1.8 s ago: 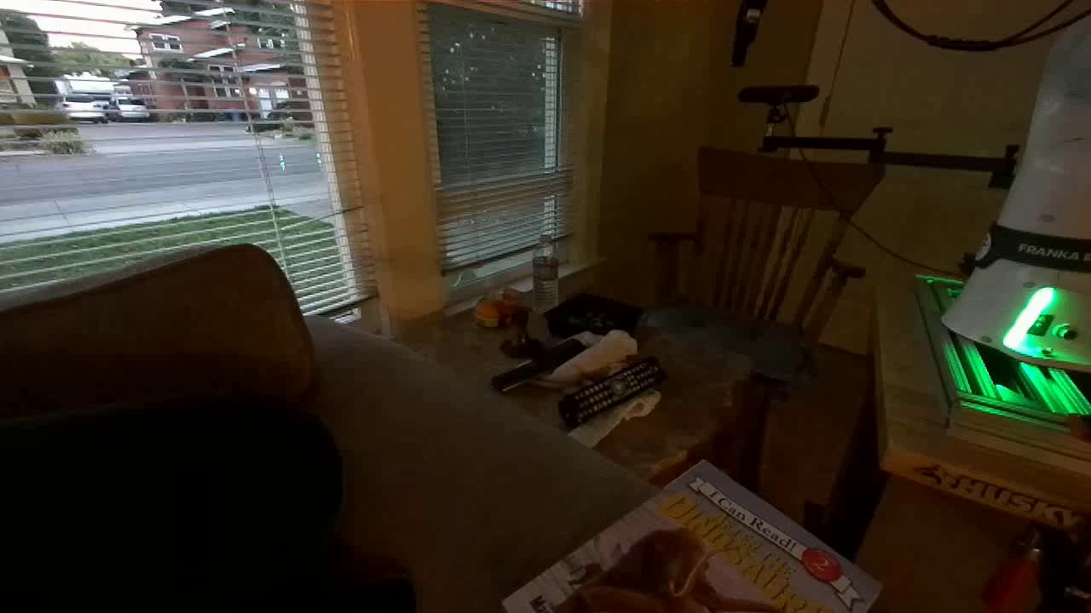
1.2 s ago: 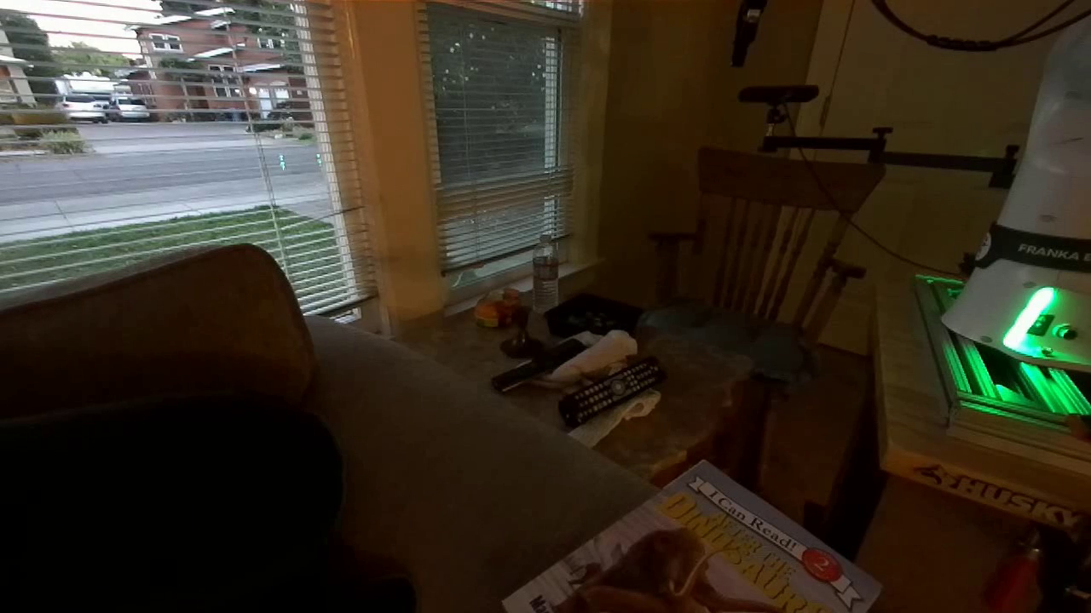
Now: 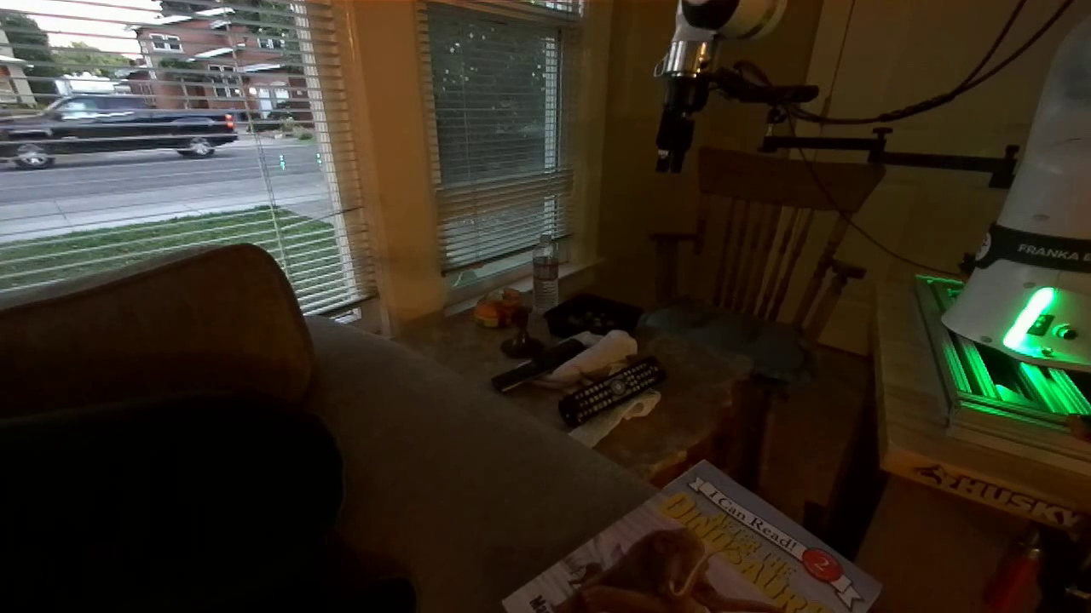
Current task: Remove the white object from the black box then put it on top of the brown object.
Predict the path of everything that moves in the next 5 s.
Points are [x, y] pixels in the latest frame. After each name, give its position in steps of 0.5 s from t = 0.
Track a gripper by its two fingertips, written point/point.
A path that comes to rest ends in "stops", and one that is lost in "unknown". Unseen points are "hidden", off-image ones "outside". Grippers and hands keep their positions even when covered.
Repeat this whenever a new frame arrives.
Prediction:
gripper: [674, 172]/[662, 172] [645, 211]/[637, 219] [642, 215]/[634, 223] [637, 227]/[628, 235] [616, 247]/[605, 256] [598, 262]/[586, 272] [591, 278]/[576, 289] [592, 286]/[573, 297] [591, 288]/[573, 299] [594, 302]/[576, 313] [587, 306]/[571, 319]

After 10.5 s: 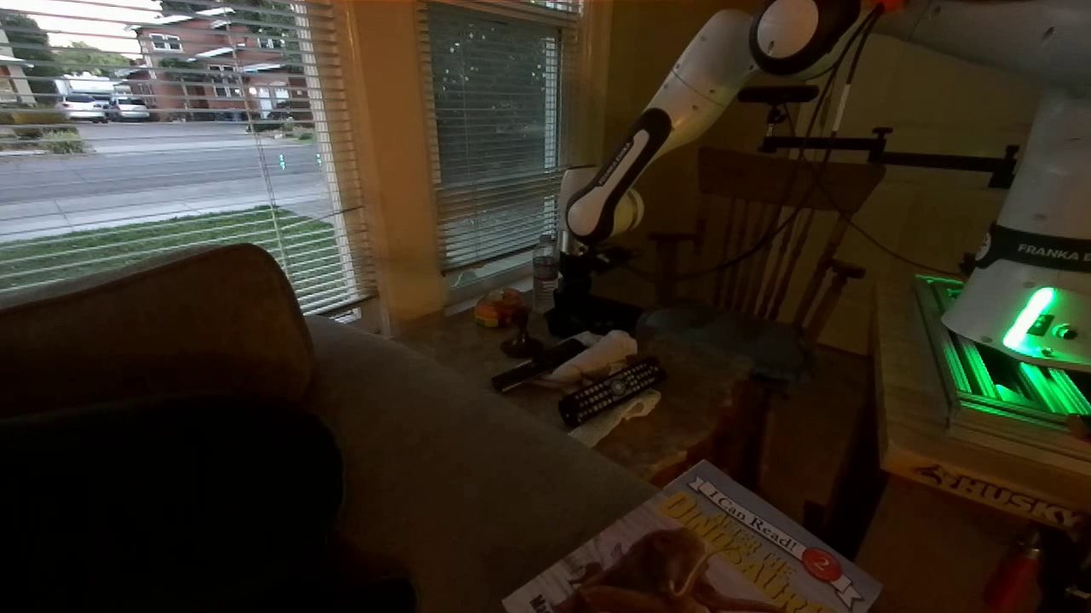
small white object: [571, 318] [571, 318] [563, 309] [554, 297] [537, 284] [528, 289] [525, 293] [522, 298] [520, 303] stops
gripper: [576, 318]/[567, 324] [574, 319]/[565, 325] [569, 315]/[560, 320] [566, 295]/[557, 300] [546, 283]/[537, 288] [538, 289]/[529, 294] [535, 292]/[526, 297] [533, 299]/[524, 304] [528, 302]/[519, 307] stops

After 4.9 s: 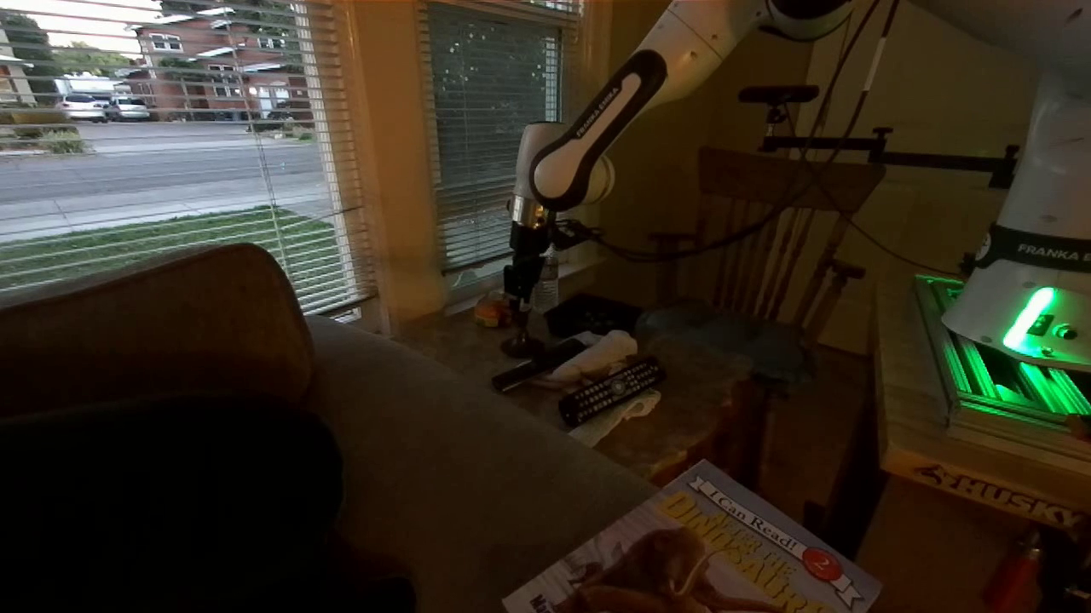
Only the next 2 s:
gripper: [523, 304]/[515, 309] [528, 299]/[512, 309] [530, 283]/[510, 294] [552, 244]/[532, 252] [575, 224]/[558, 229]

